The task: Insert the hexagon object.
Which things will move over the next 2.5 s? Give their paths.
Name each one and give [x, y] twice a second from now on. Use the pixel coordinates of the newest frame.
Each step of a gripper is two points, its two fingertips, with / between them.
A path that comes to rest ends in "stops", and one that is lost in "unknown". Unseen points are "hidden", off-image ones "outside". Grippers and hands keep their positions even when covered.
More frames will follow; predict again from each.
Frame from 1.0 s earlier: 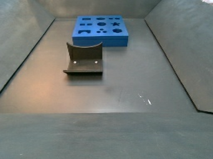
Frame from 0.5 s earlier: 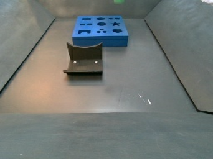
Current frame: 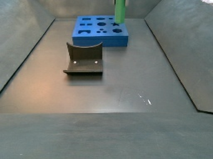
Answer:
green hexagonal peg: [120, 10] [118, 16] [118, 18] [118, 19] [118, 23] [118, 25]
robot gripper: [114, 5]/[126, 6] [113, 12]/[125, 13] [113, 15]/[125, 17] [113, 16]/[124, 17] [113, 24]/[123, 26] [113, 26]/[123, 29]

